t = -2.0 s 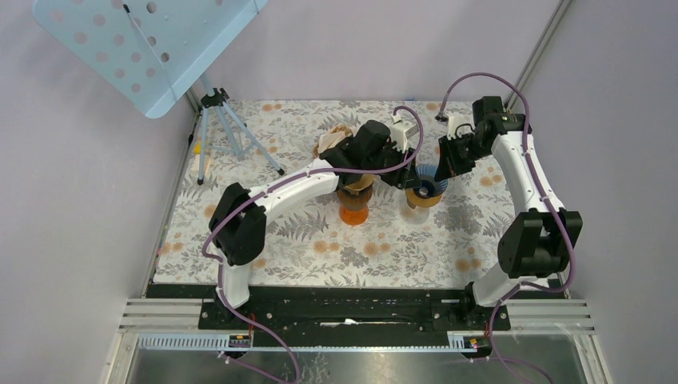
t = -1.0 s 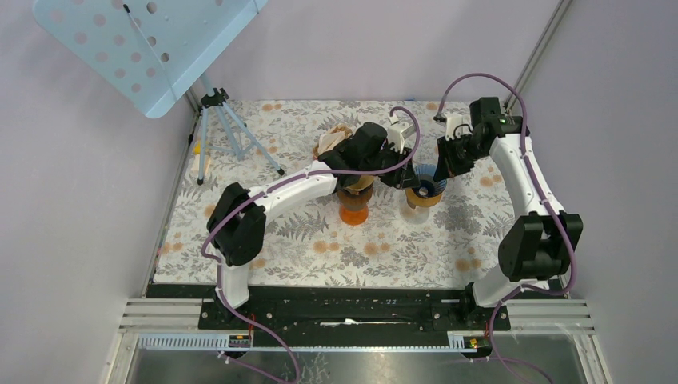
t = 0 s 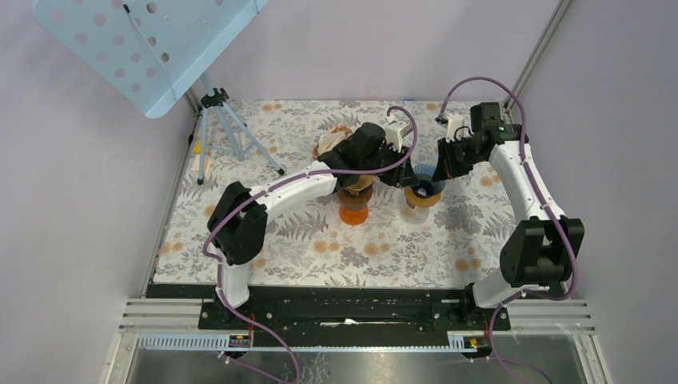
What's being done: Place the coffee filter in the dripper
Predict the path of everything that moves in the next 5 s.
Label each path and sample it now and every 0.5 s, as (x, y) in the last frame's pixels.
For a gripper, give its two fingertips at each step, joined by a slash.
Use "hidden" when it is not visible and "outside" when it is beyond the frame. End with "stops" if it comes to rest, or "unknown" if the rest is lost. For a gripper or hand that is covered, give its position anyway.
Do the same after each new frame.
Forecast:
robot's left gripper: (413, 181)/(418, 184) (408, 177)/(418, 181) (402, 172)/(416, 178) (397, 154)/(415, 162) (400, 149)/(417, 157) (370, 138)/(385, 154) (358, 168)/(367, 179) (365, 183)/(368, 187) (362, 183)/(372, 198) (360, 192)/(369, 209) (358, 193)/(368, 210)
robot's right gripper: (434, 181)/(434, 181) (434, 179)/(436, 178) (437, 175)/(444, 173) (435, 167)/(451, 162) (434, 165)/(450, 159) (434, 169)/(450, 163) (433, 174)/(450, 168) (433, 178)/(449, 172) (433, 180)/(449, 175) stops

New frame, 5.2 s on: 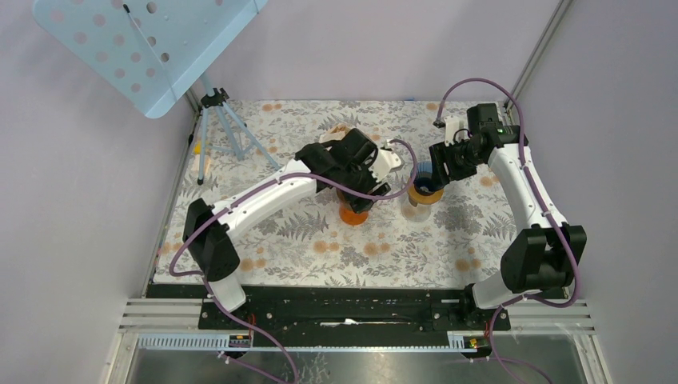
robot's left gripper: (358, 190)/(369, 209) (359, 180)/(373, 203) (342, 143)/(360, 163) (304, 119)/(319, 125) (320, 125)/(331, 130) (326, 131)/(333, 135) (328, 132)/(335, 135) (326, 131)/(335, 136) (326, 134)/(332, 138) (327, 135)/(330, 137) (328, 133)/(328, 134)
robot's right gripper: (432, 184)/(448, 179) (433, 183)/(448, 178) (433, 172)/(450, 165) (433, 169)/(450, 160) (432, 170)/(449, 162) (432, 174)/(448, 166) stops

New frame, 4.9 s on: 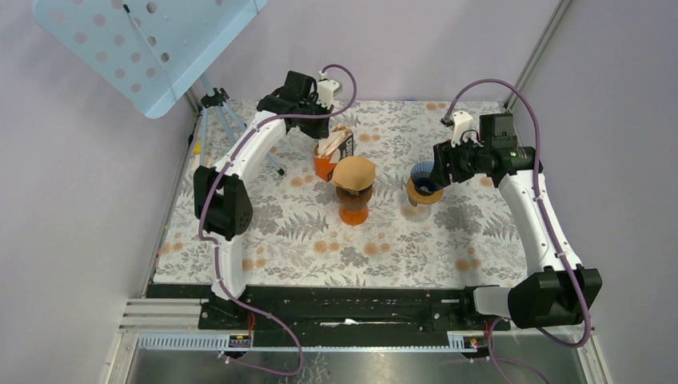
white paper coffee filter: (334, 141) (333, 136) (329, 112) (348, 130) (372, 156) (385, 170) (381, 166) (383, 172) (386, 180) (389, 187) (389, 188)
robot's left gripper: (327, 135)/(328, 135) (327, 130)/(328, 130) (322, 104)/(322, 105) (337, 113)/(337, 114) (368, 157)/(369, 157) (374, 163)/(374, 163) (360, 149)/(368, 176) (363, 157)/(367, 175) (375, 166)/(375, 166) (380, 193)/(380, 194) (382, 194)/(382, 194)
robot's right gripper: (431, 178)/(447, 170) (431, 178)/(447, 170) (431, 157)/(449, 148) (409, 140)/(427, 118) (397, 168)/(403, 137) (390, 177)/(390, 168) (386, 169)/(386, 169) (383, 161)/(383, 161) (384, 162)/(385, 157) (392, 178)/(397, 158) (391, 191)/(391, 183)

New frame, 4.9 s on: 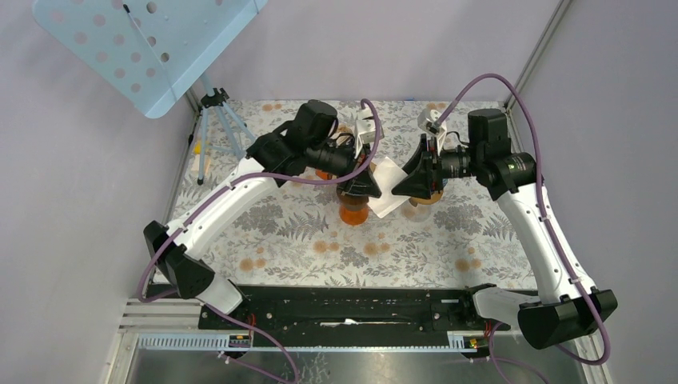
robot's left gripper: (382, 194)/(382, 194) (374, 181)/(376, 195) (352, 177)/(355, 194) (360, 183)/(362, 200) (358, 177)/(361, 195) (355, 171)/(359, 188) (358, 178)/(361, 193) (358, 180)/(361, 195) stops
robot's right gripper: (391, 190)/(392, 180) (389, 185)/(389, 185) (387, 187)/(387, 187) (386, 178)/(386, 178) stops

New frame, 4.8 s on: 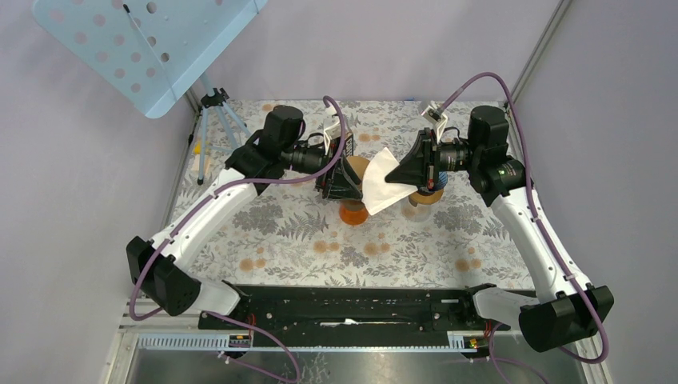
white paper coffee filter: (385, 181) (385, 181) (385, 181) (386, 179) (386, 178) (385, 180) (384, 182) (383, 184) (382, 183) (383, 181) (381, 149)
robot's left gripper: (361, 182)/(364, 196) (362, 182)/(364, 197) (363, 183)/(366, 196) (364, 180)/(367, 191) (362, 177)/(365, 187) (362, 176)/(365, 186) (363, 175)/(365, 185) (376, 182)/(376, 189) (378, 183)/(378, 187) (380, 184)/(380, 184) (376, 156)/(376, 156)
robot's right gripper: (385, 177)/(385, 177) (385, 178)/(385, 178) (385, 178)/(385, 178) (385, 178)/(385, 178) (385, 178)/(385, 178) (385, 179)/(385, 179) (385, 179)/(385, 179) (383, 180)/(383, 180) (383, 179)/(383, 179) (383, 177)/(383, 174) (390, 154)/(407, 138)

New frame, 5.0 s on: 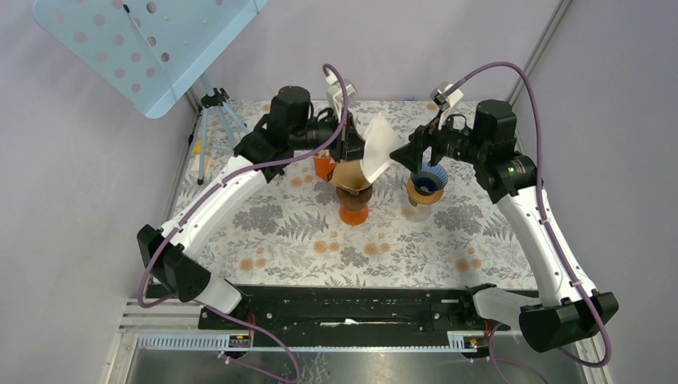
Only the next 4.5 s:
white paper coffee filter: (380, 146) (380, 115) (373, 99) (373, 102) (373, 105) (374, 106) (374, 107) (375, 108) (376, 110) (378, 114)
robot's left gripper: (376, 152)/(376, 153) (376, 121)/(376, 122) (371, 109)/(371, 109) (374, 111)/(374, 111) (374, 118)/(375, 118) (375, 118)/(376, 118) (375, 118)/(376, 118) (377, 120)/(377, 120) stops
robot's right gripper: (390, 154)/(408, 137) (398, 126)/(422, 109) (371, 124)/(394, 105) (367, 127)/(391, 108) (372, 128)/(395, 110) (372, 131)/(394, 114) (372, 131)/(393, 114) (372, 134)/(393, 117) (376, 132)/(395, 116) (382, 128)/(399, 115)

